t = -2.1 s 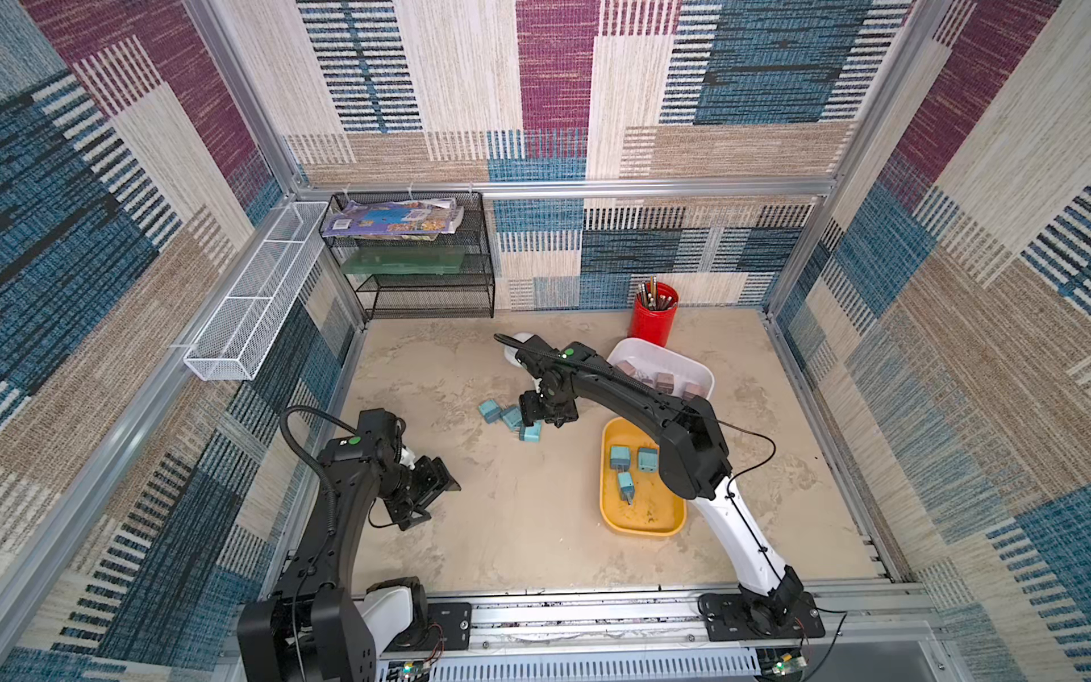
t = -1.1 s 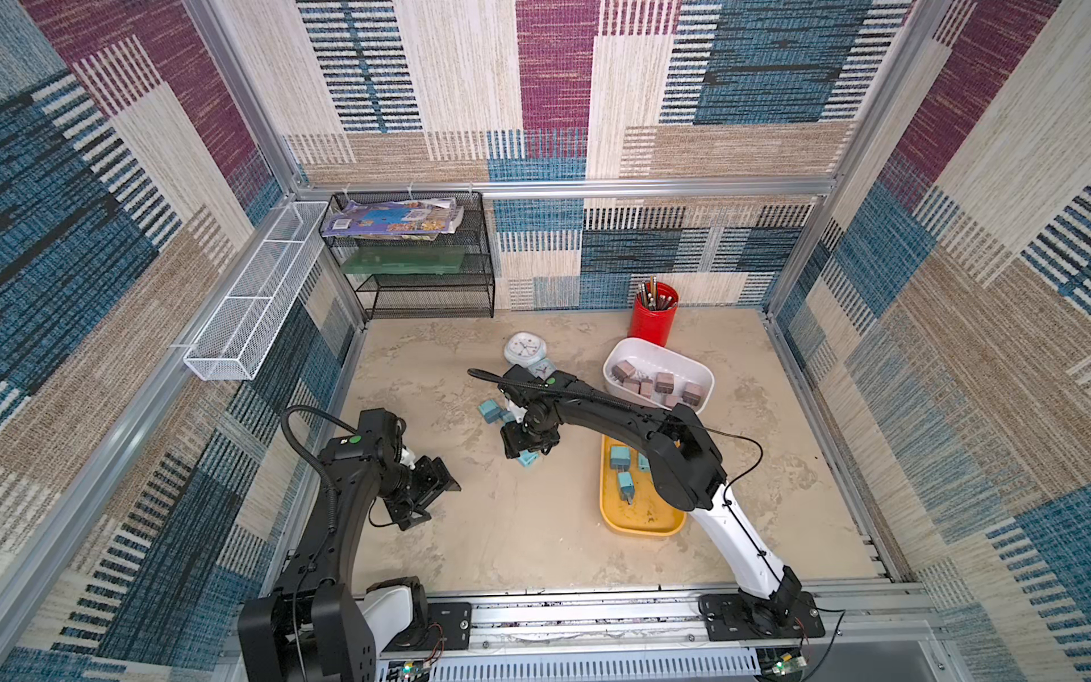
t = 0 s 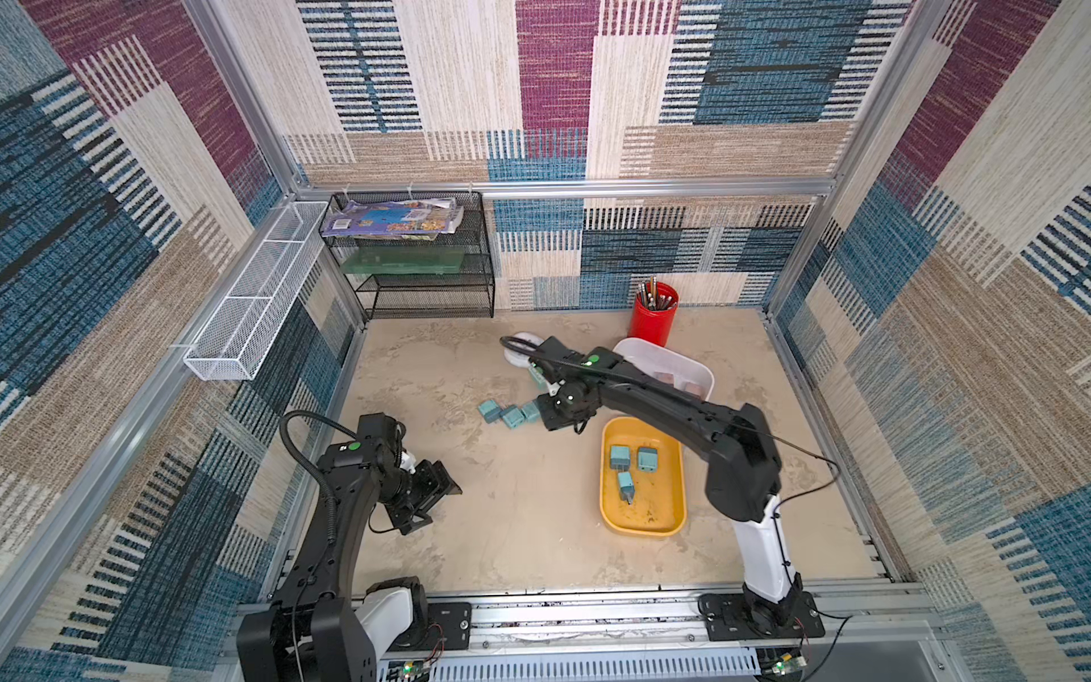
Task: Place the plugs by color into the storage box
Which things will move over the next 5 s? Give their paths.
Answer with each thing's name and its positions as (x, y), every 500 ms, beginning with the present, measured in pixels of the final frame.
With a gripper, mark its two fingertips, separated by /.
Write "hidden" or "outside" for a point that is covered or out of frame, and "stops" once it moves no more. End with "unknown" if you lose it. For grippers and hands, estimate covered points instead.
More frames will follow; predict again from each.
teal plug: hidden hidden (648, 479) (646, 476) (644, 476) (631, 476) (609, 476) (604, 477) stops
teal plug: (489, 409) (489, 409) (489, 409) (489, 409) (489, 409) (489, 409) (489, 409) (482, 407) (474, 397) stops
teal plug: (619, 457) (619, 457) (619, 457) (619, 457) (616, 457) (603, 458) (580, 462) (574, 463) stops
teal plug: (626, 486) (626, 486) (622, 486) (619, 486) (616, 486) (604, 488) (583, 491) (579, 492) stops
teal plug: (648, 459) hidden hidden (641, 448) (638, 449) (625, 450) (600, 450) (596, 450) stops
yellow storage box: (643, 476) (643, 476) (643, 476) (643, 476) (640, 476) (627, 477) (605, 477) (601, 478) stops
robot's left gripper: (432, 519)/(460, 491) (432, 513)/(459, 486) (440, 482)/(469, 458) (468, 425)/(498, 408) (476, 419)/(506, 407) (478, 423)/(506, 413) (483, 422)/(503, 415) (479, 430)/(492, 425) (470, 406)/(490, 398) (459, 395)/(486, 385) (461, 402)/(487, 390)
robot's right gripper: (548, 421)/(565, 417) (642, 462)/(661, 461) (629, 476)/(659, 474) (650, 440)/(683, 443) (659, 452)/(693, 457) (642, 458)/(674, 461) (608, 459)/(639, 457) (603, 460)/(634, 458) (599, 456)/(631, 454) stops

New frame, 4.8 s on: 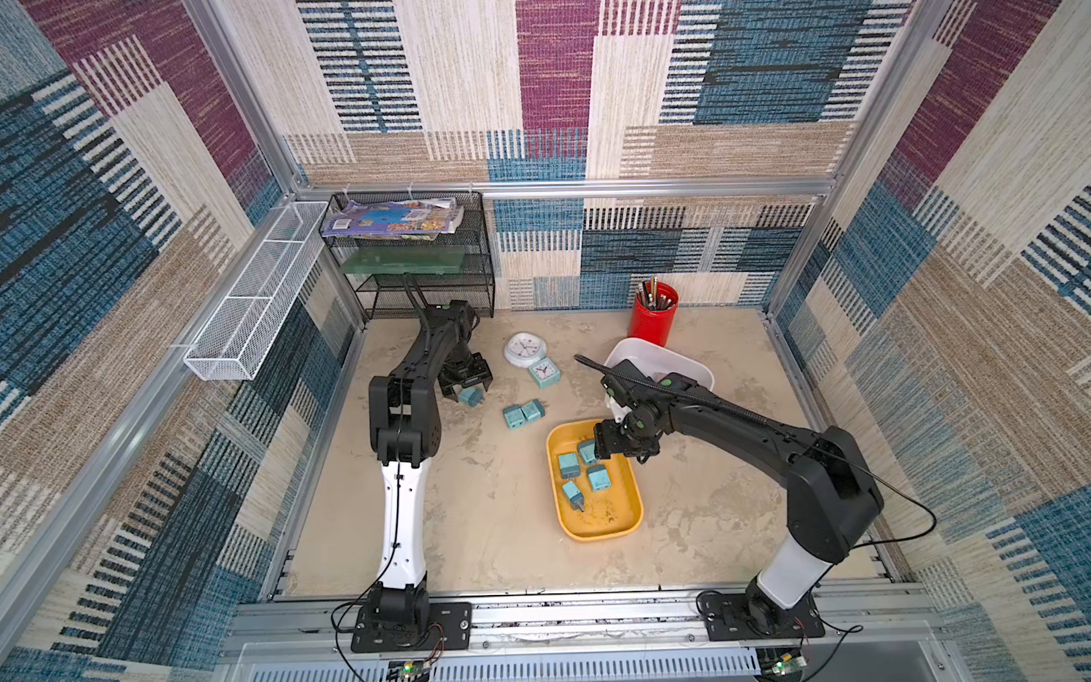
teal plug: (471, 394) (467, 393) (464, 391) (461, 391) (461, 392) (490, 409) (551, 459) (609, 518) stops
robot's left gripper: (460, 399)/(487, 389) (462, 404)/(483, 394) (456, 404)/(479, 395) (449, 398)/(473, 389) (454, 398)/(470, 392) (478, 407)/(496, 403) (560, 466)/(581, 466) (600, 518)/(620, 520) (595, 496)/(631, 496) (500, 418)/(532, 411) (498, 420)/(524, 415)
robot's right gripper: (596, 455)/(627, 453) (594, 455)/(625, 453) (592, 455)/(624, 452) (589, 457)/(621, 454) (577, 458)/(609, 454) (583, 439)/(615, 440) (646, 424)/(677, 431) (659, 441)/(690, 445) (658, 448)/(689, 451) (632, 427)/(662, 433) (614, 432)/(645, 437)

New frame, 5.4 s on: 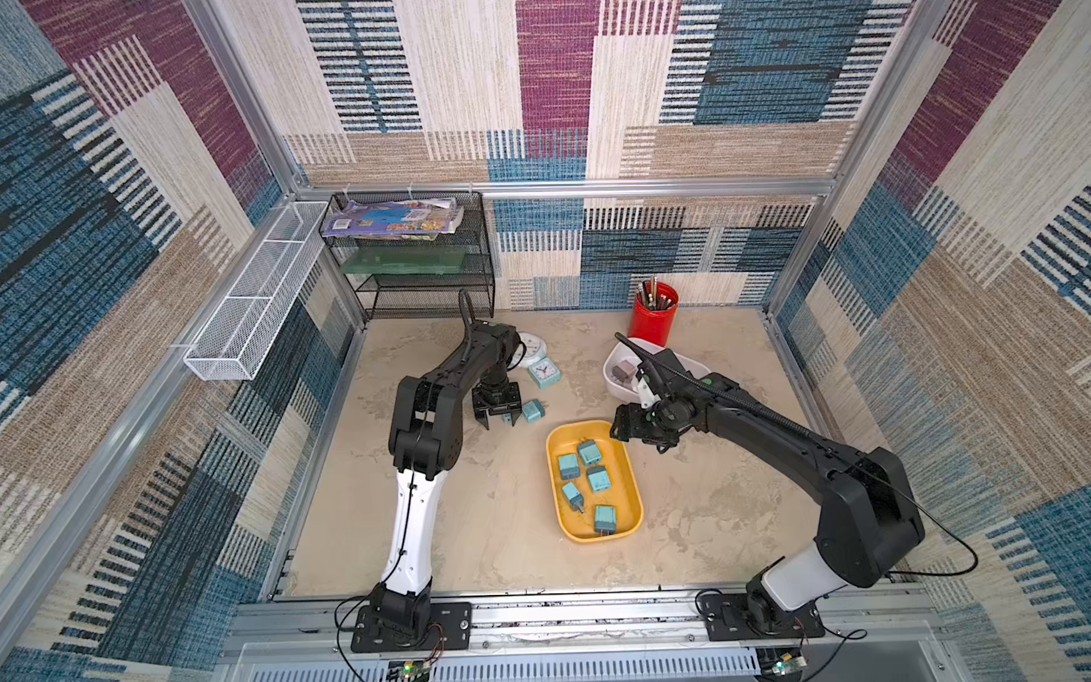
teal plug: hidden (505, 408) (501, 407) (498, 405) (545, 434) (607, 479) (611, 495) stops
robot's left gripper: (491, 428)/(514, 424) (497, 411)/(523, 406) (496, 414)/(514, 410) (493, 410)/(509, 407) (542, 432)/(561, 432) (600, 481)/(620, 484) (595, 499)/(624, 502) (552, 421)/(584, 420) (532, 404)/(562, 404) (520, 408)/(545, 407) (515, 416)/(531, 415)
robot's right gripper: (611, 434)/(642, 439) (609, 435)/(639, 439) (610, 439)/(640, 442) (610, 441)/(641, 444) (631, 444)/(662, 449) (660, 456)/(691, 463) (658, 456)/(690, 461) (651, 439)/(682, 445) (644, 434)/(674, 441) (639, 434)/(669, 442) (632, 434)/(663, 440)

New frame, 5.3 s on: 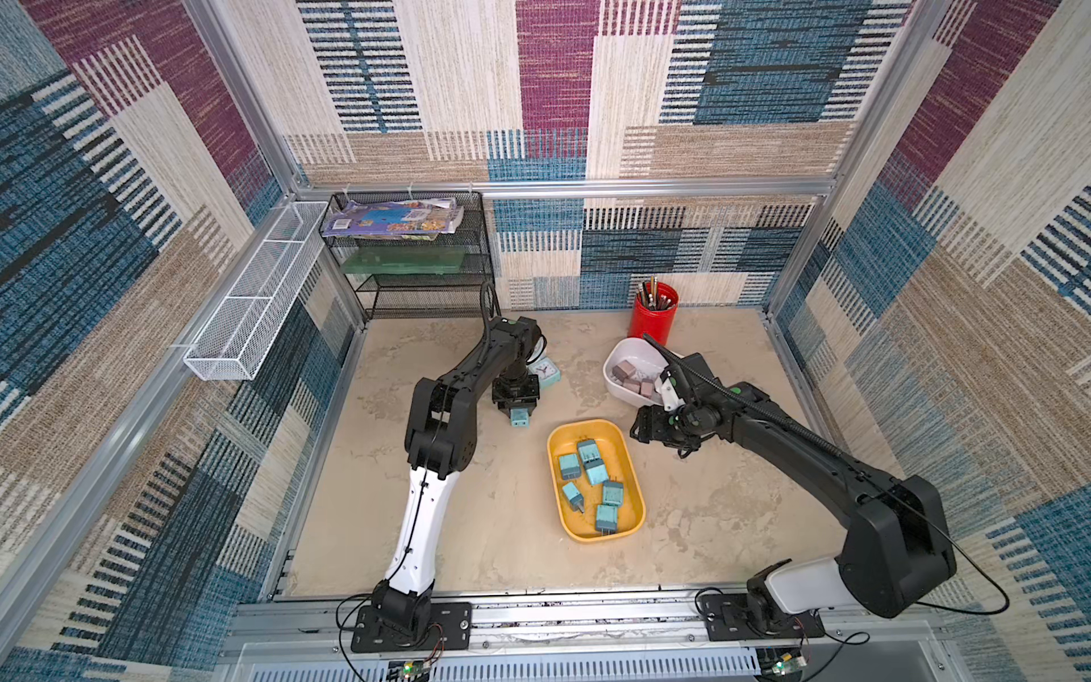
teal plug: (520, 414) (554, 427) (568, 447) (576, 470) (585, 492) stops
white box of pink plugs: (658, 377) (658, 377) (651, 376) (643, 375) (634, 374) (614, 369) (591, 363) stops
robot's left gripper: (514, 416)/(530, 414) (541, 419)/(559, 418) (587, 475)/(606, 476) (589, 474)/(618, 475) (517, 451)/(548, 448) (458, 459)/(507, 448) (419, 452)/(464, 436) (391, 452)/(434, 440) (409, 418)/(449, 412) (416, 409)/(456, 407) (418, 412)/(458, 411)
robot's right gripper: (631, 434)/(661, 440) (634, 430)/(664, 436) (653, 450)/(684, 456) (697, 414)/(728, 429) (680, 379)/(704, 391) (637, 371)/(662, 380) (694, 384)/(726, 395) (709, 407)/(748, 419) (696, 380)/(736, 385) (710, 393)/(751, 397) (708, 392)/(749, 395)

